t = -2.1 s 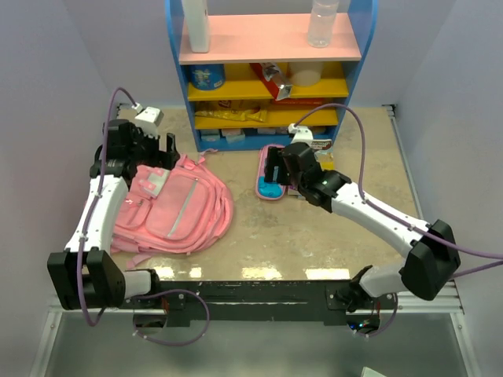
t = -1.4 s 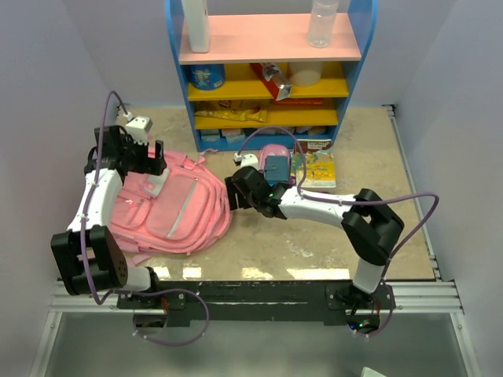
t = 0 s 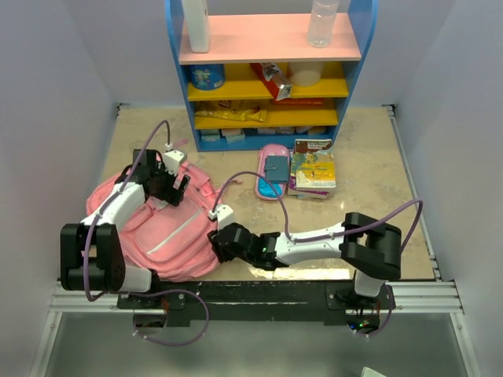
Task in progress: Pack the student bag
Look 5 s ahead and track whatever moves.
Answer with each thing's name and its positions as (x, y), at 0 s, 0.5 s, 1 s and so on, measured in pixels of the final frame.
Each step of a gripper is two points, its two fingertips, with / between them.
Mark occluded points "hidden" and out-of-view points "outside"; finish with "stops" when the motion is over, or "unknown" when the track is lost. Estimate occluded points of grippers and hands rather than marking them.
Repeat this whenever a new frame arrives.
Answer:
pink backpack: (157, 220) (161, 219) (162, 219) (163, 218) (167, 217) (171, 216) stops
robot's left gripper: (160, 186)/(182, 198) (170, 184)/(184, 195) (165, 195)/(181, 208) (176, 203)/(179, 205) (180, 200)/(180, 200) (184, 199)/(184, 199) stops
robot's right gripper: (213, 248)/(222, 241) (206, 196)/(217, 191) (199, 207)/(207, 204) (204, 206)/(208, 204) (212, 207)/(212, 207) (215, 211)/(224, 209) (233, 207)/(242, 195) (220, 213)/(223, 198) (222, 221)/(222, 207) (218, 215)/(218, 208) (220, 215)/(220, 214)

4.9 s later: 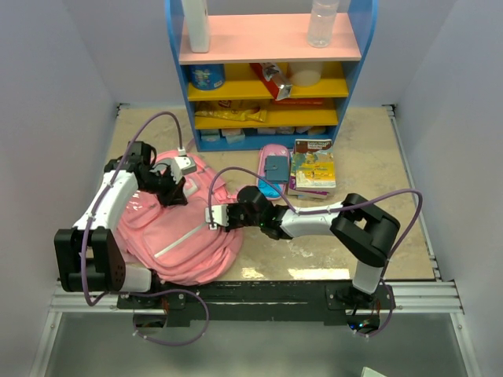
pink backpack: (173, 218) (174, 211) (171, 209) (166, 206) (159, 198) (159, 205) (164, 207) (170, 196) stops
robot's left gripper: (187, 202)/(187, 202) (185, 193)/(185, 193) (182, 191)/(182, 191) (178, 186)/(178, 186) (164, 176)/(164, 176) (169, 186)/(169, 186) (160, 165)/(171, 164) (158, 183)/(170, 190) (171, 194)/(179, 199) (174, 194)/(175, 194) (178, 193)/(178, 193)
robot's right gripper: (218, 214)/(218, 213) (226, 211)/(226, 210) (219, 223)/(219, 222) (211, 219)/(212, 218) (208, 194)/(209, 193) (202, 223)/(202, 222) (200, 231)/(200, 231) (216, 206)/(217, 206) (216, 206)/(217, 205) (216, 209)/(216, 209) (209, 225)/(210, 225)

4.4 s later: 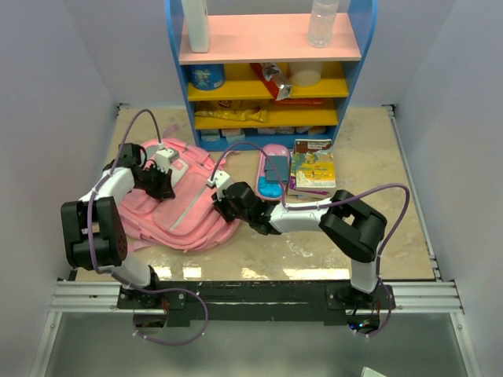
teal wallet: (277, 168) (277, 168) (277, 168) (277, 168) (277, 168) (277, 168) (277, 168) (277, 168) hidden hidden (226, 193)
robot's left gripper: (174, 195)/(174, 195) (177, 193)/(177, 193) (179, 194)/(179, 194) (176, 194)/(176, 194) (164, 165)/(178, 169) (209, 191)/(222, 205) (208, 198)/(208, 199) (204, 189)/(204, 189) (204, 187)/(204, 187) (204, 187)/(204, 187) (202, 181)/(202, 181)
robot's right gripper: (216, 207)/(217, 207) (212, 220)/(213, 219) (201, 239)/(201, 238) (186, 242)/(187, 240) (210, 193)/(221, 185) (257, 165)/(274, 162) (264, 169)/(283, 167) (263, 168)/(282, 166) (268, 167)/(273, 166) (264, 166)/(264, 166) (235, 192)/(235, 192)

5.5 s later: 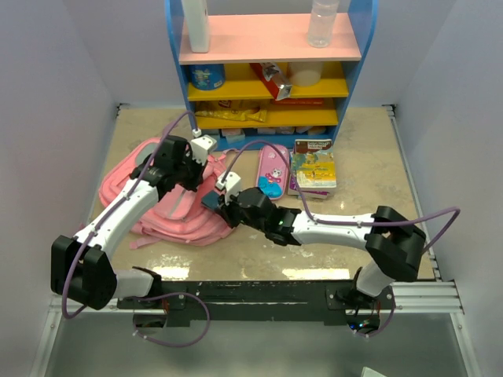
teal wallet: (214, 202) (212, 204) (209, 204) (207, 204) (206, 203) (204, 202) (198, 202) (198, 201) hidden hidden hidden
robot's left gripper: (201, 180)/(201, 180) (203, 183)/(203, 183) (206, 185)/(207, 185) (208, 187)/(208, 187) (207, 186)/(208, 186) (208, 186)/(208, 186) (208, 186)/(208, 186) (210, 186)/(212, 188) (211, 183)/(216, 187) (195, 164)/(209, 176) (171, 180)/(182, 191)
robot's right gripper: (216, 210)/(216, 210) (206, 218)/(206, 218) (198, 215)/(199, 212) (206, 220)/(215, 202) (223, 209)/(223, 209) (213, 210)/(213, 210) (202, 201)/(202, 201) (211, 209)/(220, 200) (187, 243)/(203, 227) (189, 238)/(204, 228) (181, 239)/(195, 230)

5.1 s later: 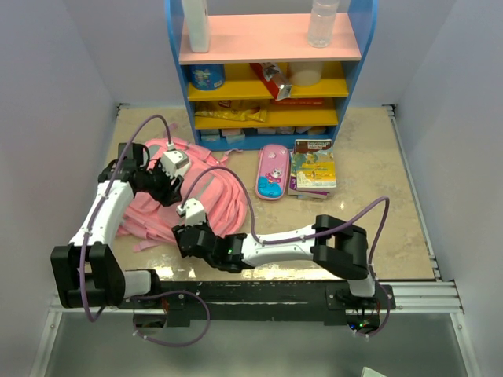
pink backpack: (175, 192) (175, 192) (176, 192) (179, 192) (179, 193) (179, 193) (179, 193) (183, 192) stops
robot's left gripper: (172, 188)/(182, 198) (172, 188)/(182, 199) (171, 192)/(181, 208) (180, 210)/(184, 231) (186, 217)/(188, 237) (195, 224)/(195, 228) (195, 224)/(195, 228) (199, 218)/(199, 222) (196, 219)/(197, 223) (205, 218)/(205, 225) (209, 217)/(209, 226)
robot's right gripper: (178, 239)/(193, 231) (183, 242)/(194, 237) (190, 238)/(191, 238) (201, 230)/(201, 230) (197, 231)/(197, 231) (199, 232)/(199, 232) (202, 229)/(203, 229) (212, 221)/(213, 221) (225, 219)/(225, 219) (223, 220)/(223, 220) (217, 220)/(218, 219)

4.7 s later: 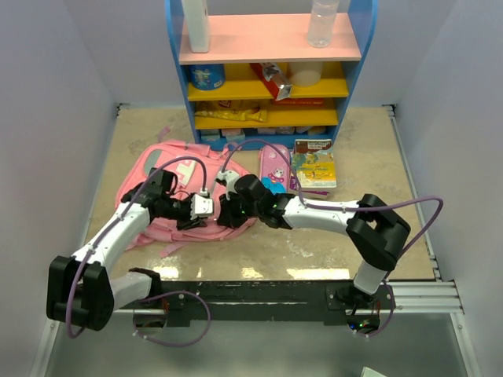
pink backpack: (186, 191) (186, 191) (186, 192) (186, 192) (186, 195) (184, 199) (178, 201) (172, 203) (170, 206) (168, 208) (179, 206)
robot's left gripper: (208, 218)/(207, 225) (209, 216)/(209, 225) (209, 221)/(209, 221) (207, 219)/(207, 219) (204, 225)/(204, 225) (201, 230)/(200, 231) (196, 232)/(196, 233) (184, 242)/(184, 242) (180, 249)/(180, 250) (178, 245)/(178, 245) (173, 247)/(172, 252)
robot's right gripper: (219, 221)/(219, 221) (216, 221)/(217, 220) (216, 221)/(216, 221) (224, 215)/(224, 215) (239, 197)/(239, 197) (236, 183)/(236, 183) (243, 168)/(252, 165) (216, 174)/(226, 170) (206, 177)/(210, 175) (229, 196)/(229, 196) (230, 230)/(230, 230)

